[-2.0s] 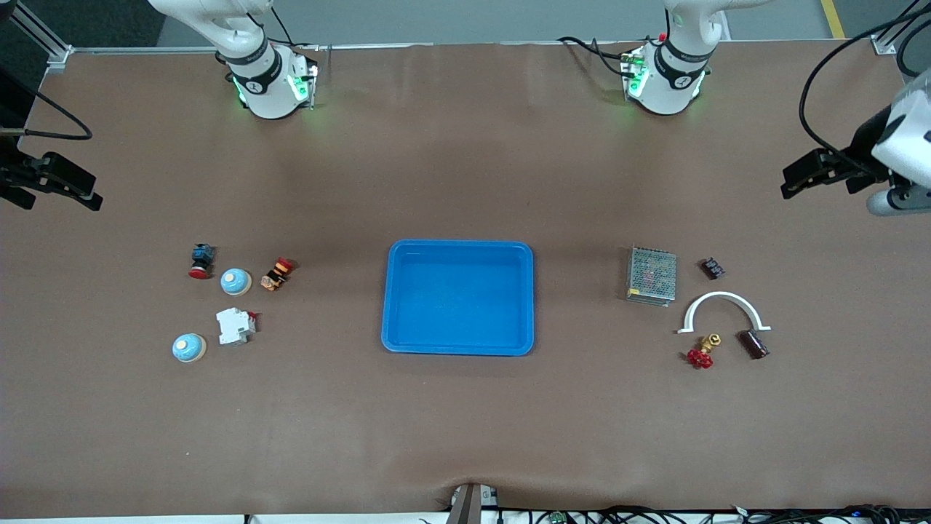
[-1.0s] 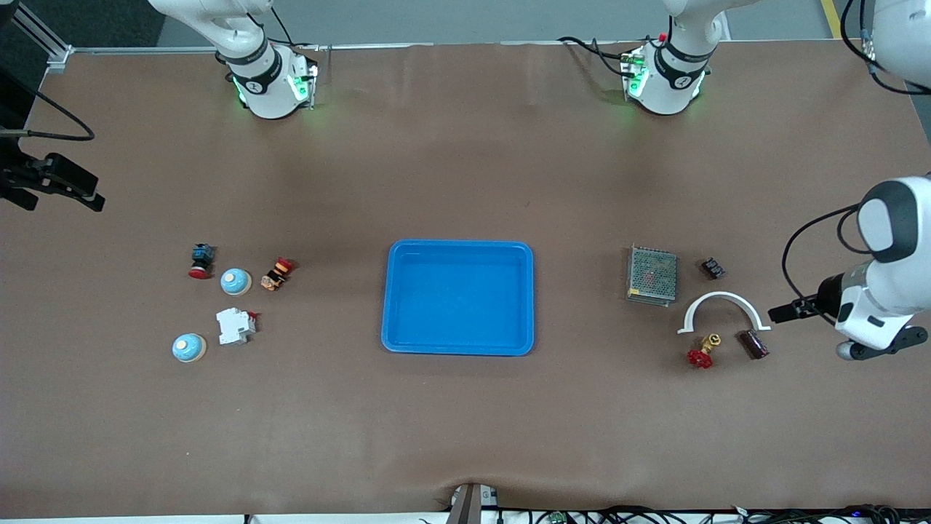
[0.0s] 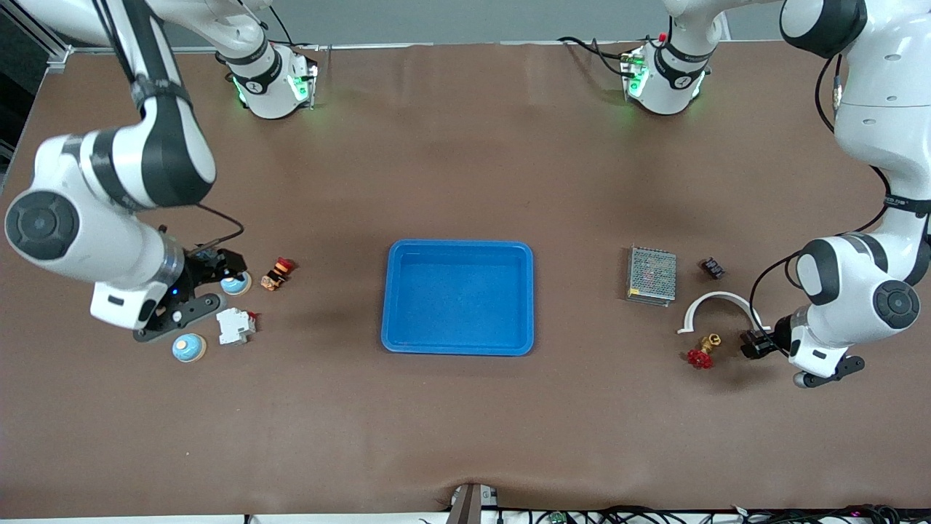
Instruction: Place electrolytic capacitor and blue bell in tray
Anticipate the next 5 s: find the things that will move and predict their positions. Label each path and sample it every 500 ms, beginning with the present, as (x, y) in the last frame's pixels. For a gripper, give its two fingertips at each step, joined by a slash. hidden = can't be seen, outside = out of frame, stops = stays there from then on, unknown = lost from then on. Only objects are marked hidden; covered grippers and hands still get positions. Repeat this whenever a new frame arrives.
dark brown cylindrical capacitor: (754, 344) (760, 346) (746, 344) (671, 332) (565, 316) (511, 303) hidden (495, 285) stops
robot's left gripper: (746, 352)/(769, 342) (751, 353)/(762, 349) (751, 352)/(763, 347) (668, 343)/(679, 336) (571, 317)/(582, 311) (520, 303)/(530, 296) (489, 290)/(500, 284) (494, 309)/(523, 289) (601, 312)/(640, 291) (712, 283)/(753, 266) (705, 278)/(734, 264)
robot's right gripper: (193, 296)/(240, 275) (164, 345)/(198, 312) (167, 359)/(194, 323) (167, 366)/(192, 329) (165, 364)/(188, 328) (168, 365)/(190, 329) (172, 365)/(194, 330) (176, 363)/(198, 328) stops

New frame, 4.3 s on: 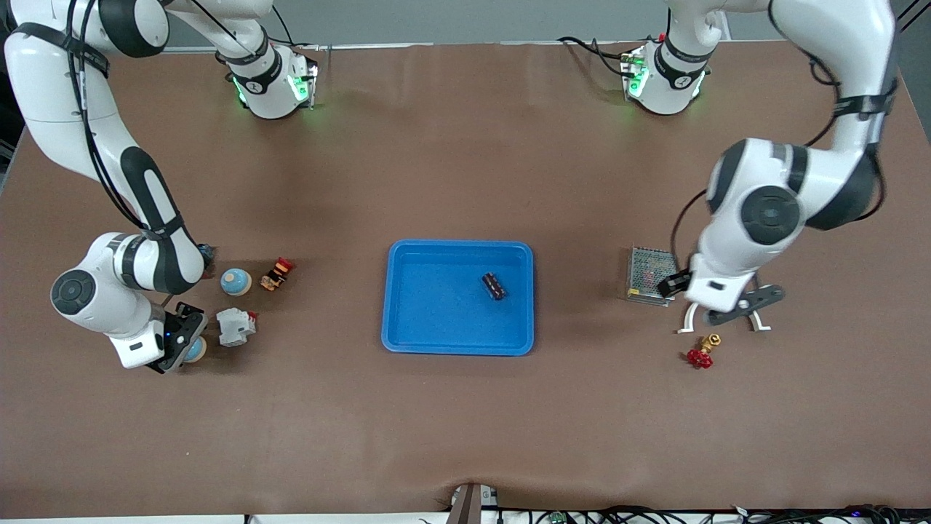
small black capacitor: hidden hidden (711, 268) (711, 269) (707, 276) (681, 289) (623, 305) (553, 324) (513, 329) (499, 326) (499, 323)
light blue bell: (189, 348) (191, 347) (193, 346) (197, 346) (219, 336) (282, 312) (353, 294) (398, 285) hidden hidden hidden
robot's left gripper: (670, 292)/(712, 275) (709, 279)/(744, 264) (702, 279)/(728, 266) (704, 275)/(717, 269) (708, 279)/(720, 273) (685, 293)/(698, 287) (617, 309)/(628, 301) (543, 329)/(553, 319) (507, 334)/(516, 323) (499, 329)/(508, 319) (495, 334)/(509, 318)
robot's right gripper: (178, 363)/(200, 329) (180, 363)/(202, 329) (186, 360)/(202, 335) (187, 362)/(203, 338) (197, 354)/(218, 330) (263, 318)/(290, 303) (352, 289)/(381, 282) (387, 286)/(414, 282) (413, 271)/(440, 268) stops

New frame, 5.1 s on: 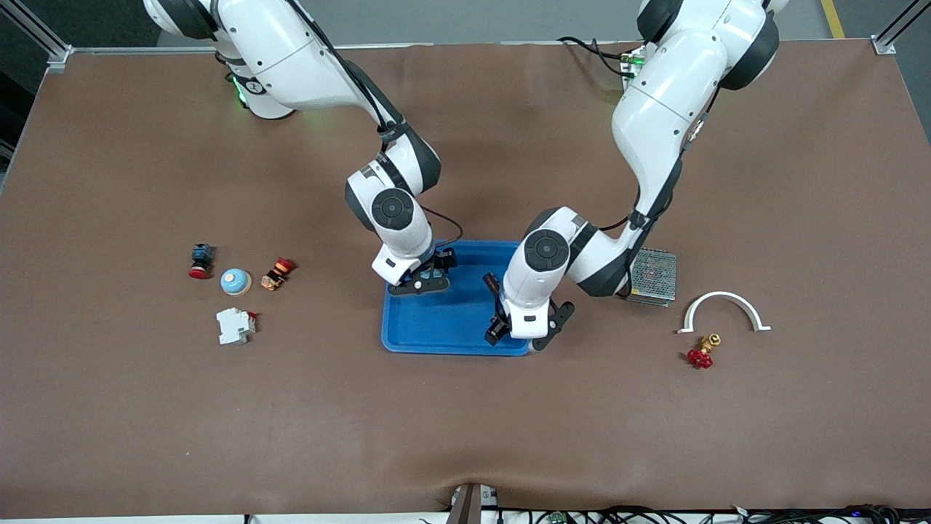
robot's left gripper: (494, 340)/(512, 318) (543, 364)/(570, 334) (654, 355)/(694, 328) (711, 333)/(757, 308) (749, 284)/(806, 266) (791, 232)/(854, 222) (776, 197)/(837, 189) stops
robot's right gripper: (413, 273)/(445, 269) (406, 261)/(443, 257) (373, 224)/(416, 216) (325, 221)/(369, 207) (281, 226)/(324, 207) (240, 260)/(278, 234) (220, 278)/(251, 248) (219, 294)/(246, 264) stops

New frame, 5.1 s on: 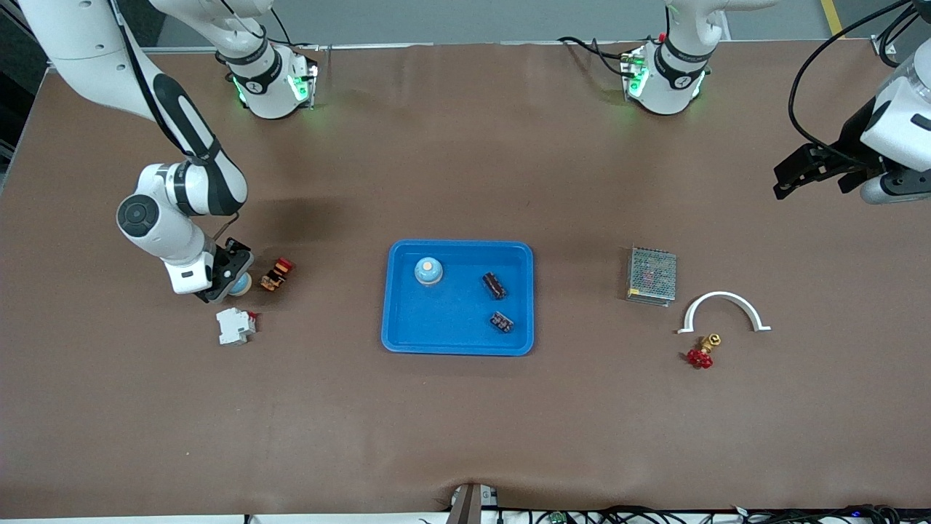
light blue bell: (236, 281) (236, 281) (235, 278) (234, 272) (233, 266) (279, 252) (359, 252) (405, 279) (412, 301) (416, 307) (418, 308)
robot's right gripper: (221, 295)/(245, 265) (223, 293)/(246, 264) (226, 291)/(247, 264) (230, 289)/(246, 269) (226, 278)/(243, 256) (264, 253)/(291, 237) (343, 246)/(373, 241) (393, 274)/(421, 271) (398, 298)/(425, 294) (395, 309)/(422, 305) (405, 311)/(431, 307)

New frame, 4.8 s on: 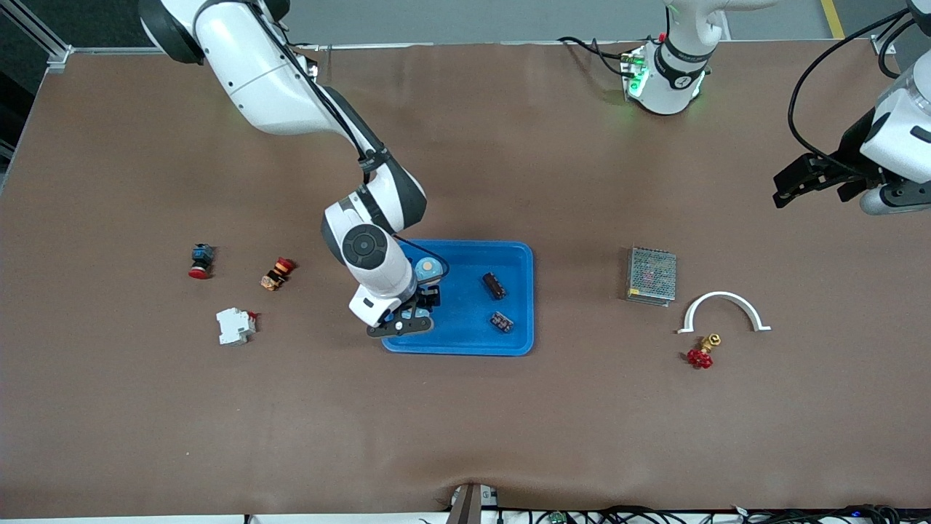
robot's right gripper: (403, 312)/(429, 308) (406, 310)/(432, 306) (410, 308)/(436, 304) (405, 310)/(443, 304) (391, 281)/(434, 273) (353, 226)/(402, 218) (279, 173)/(334, 167) (155, 173)/(212, 162) (67, 206)/(124, 198) (42, 243)/(101, 245) (64, 236)/(120, 235)

